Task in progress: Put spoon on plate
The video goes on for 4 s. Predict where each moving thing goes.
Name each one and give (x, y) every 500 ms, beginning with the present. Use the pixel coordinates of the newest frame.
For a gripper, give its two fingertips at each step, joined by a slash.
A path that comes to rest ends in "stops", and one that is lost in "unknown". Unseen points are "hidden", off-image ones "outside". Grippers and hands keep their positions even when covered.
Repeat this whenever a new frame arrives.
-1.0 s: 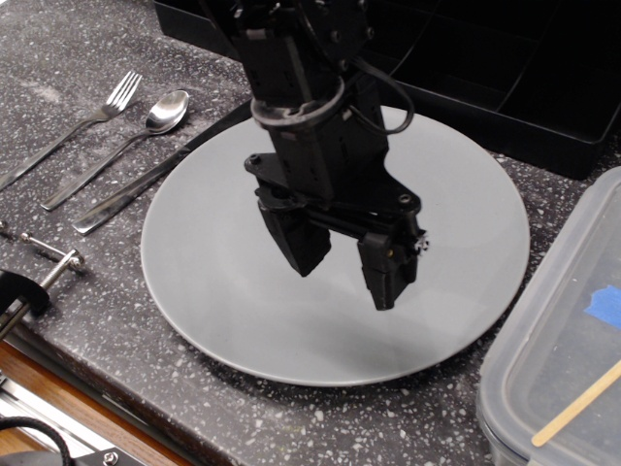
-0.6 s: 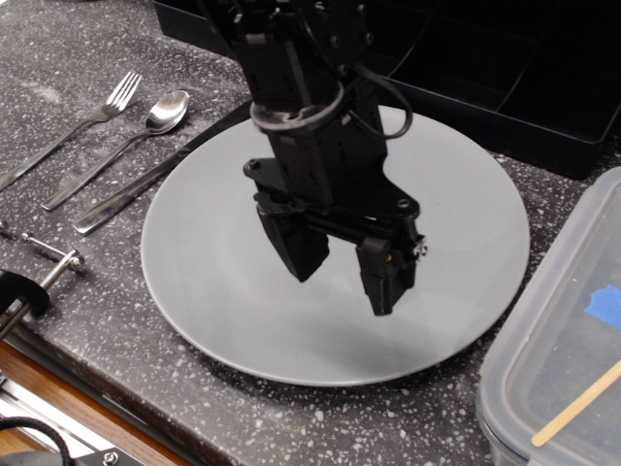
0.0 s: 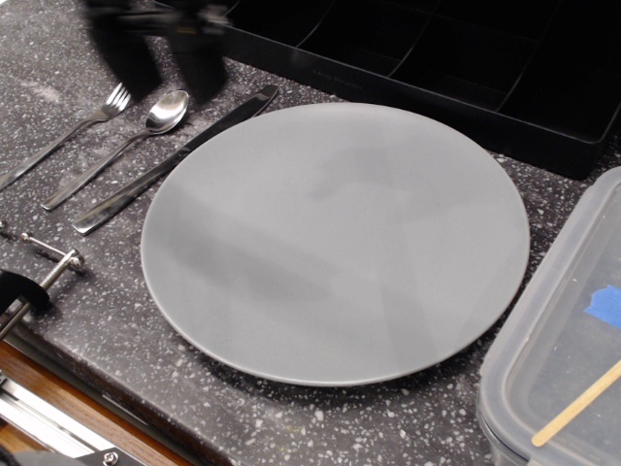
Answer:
metal spoon: (120, 149) (120, 149) (120, 149) (120, 149) (120, 149) (120, 148) (115, 147) (179, 100) (279, 154)
black robot gripper: (144, 96)/(207, 100) (75, 98)/(131, 106) (95, 86)/(145, 97) (77, 114)/(123, 127) (71, 139)/(113, 151) (82, 155)/(116, 165) (100, 160)/(112, 163) (163, 118)/(174, 120) (260, 174)/(271, 176)

